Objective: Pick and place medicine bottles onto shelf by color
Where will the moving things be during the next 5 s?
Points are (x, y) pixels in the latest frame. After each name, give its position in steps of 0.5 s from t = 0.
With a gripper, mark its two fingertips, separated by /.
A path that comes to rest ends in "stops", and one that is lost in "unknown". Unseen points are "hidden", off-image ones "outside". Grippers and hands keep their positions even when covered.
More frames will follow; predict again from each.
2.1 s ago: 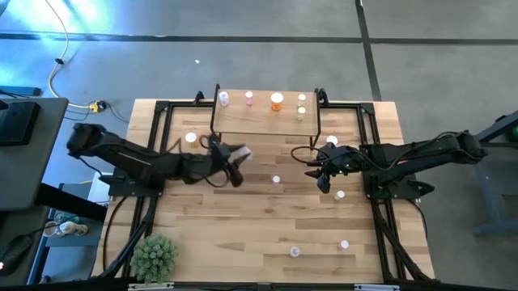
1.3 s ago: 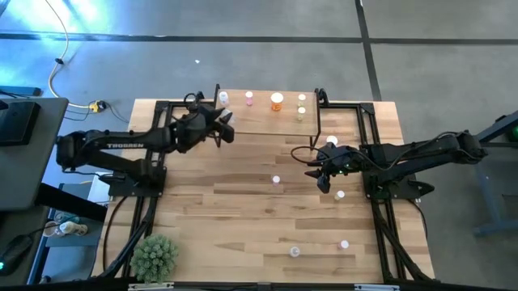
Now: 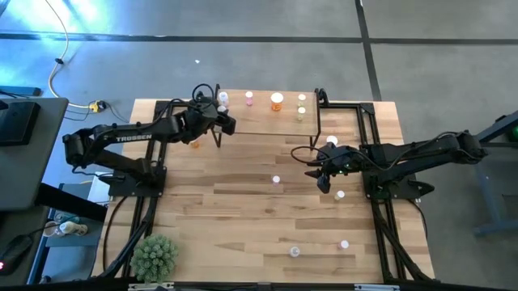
robot's left gripper: (220, 107)/(227, 110) (222, 105)/(230, 109) (220, 100)/(230, 105) (215, 94)/(225, 100) (231, 131)/(236, 142) (234, 158)/(237, 170) stops
robot's right gripper: (305, 173)/(307, 166) (305, 173)/(307, 166) (305, 173)/(307, 166) (305, 173)/(307, 165) (304, 178)/(305, 170) (299, 188)/(298, 178) (284, 185)/(283, 173) (275, 188)/(275, 176) (274, 184)/(275, 173) (274, 186)/(275, 176) (274, 185)/(275, 177)

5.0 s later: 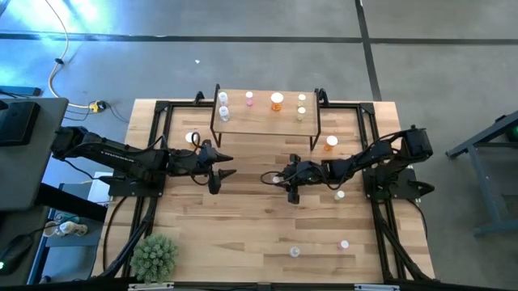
pink medicine bottle: (276, 181) (275, 180) (267, 172) (256, 141) (253, 112) stops
robot's right gripper: (274, 185)/(275, 177) (275, 181)/(275, 176) (266, 179)/(267, 174) (250, 145)/(251, 140) (257, 101)/(259, 96) (254, 104)/(256, 100) (247, 112)/(249, 108) (247, 113)/(250, 107) (248, 111)/(252, 105) (247, 113)/(250, 106) (254, 110)/(257, 102)

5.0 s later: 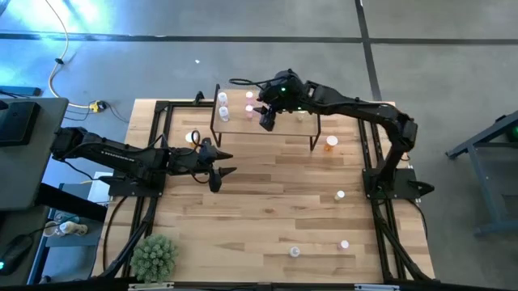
robot's right gripper: (254, 110)/(257, 102) (278, 114)/(282, 105) (311, 110)/(321, 97) (336, 133)/(346, 122) (340, 150)/(350, 142) (337, 156)/(347, 147) (330, 143)/(341, 136) (329, 136)/(342, 133) (327, 140)/(340, 137) stops

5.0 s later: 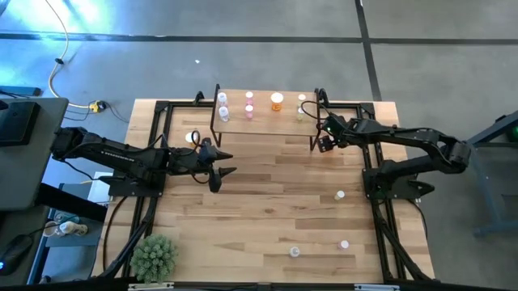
orange medicine bottle: (330, 143) (329, 141) (328, 140) (327, 134) (324, 115) (322, 96) (312, 89) (291, 101) (278, 110) (276, 114) (275, 115)
robot's right gripper: (327, 143)/(339, 140) (327, 144)/(337, 141) (328, 143)/(337, 140) (330, 135)/(339, 132) (334, 118)/(343, 115) (332, 98)/(342, 95) (310, 87)/(320, 83) (289, 108)/(298, 102) (278, 116)/(285, 109) (274, 117)/(281, 110) (275, 118)/(281, 111)

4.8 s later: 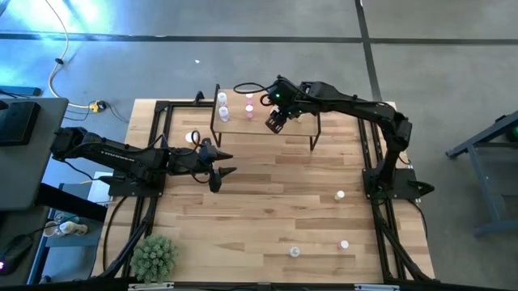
robot's right gripper: (273, 118)/(280, 111) (275, 119)/(282, 112) (275, 118)/(283, 110) (275, 118)/(284, 108) (278, 120)/(287, 111) (273, 121)/(283, 113) (280, 121)/(288, 110) (302, 149)/(306, 135) (318, 172)/(323, 160) (330, 184)/(337, 173) (334, 192)/(343, 183)

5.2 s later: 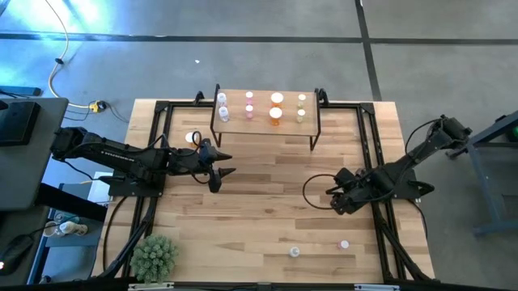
robot's right gripper: (332, 197)/(341, 188) (334, 196)/(343, 187) (336, 198)/(344, 189) (337, 197)/(343, 191) (337, 197)/(341, 193) (322, 194)/(325, 189) (304, 154)/(308, 149) (315, 118)/(320, 114) (307, 121)/(311, 117) (305, 129)/(309, 125) (298, 127)/(302, 123)

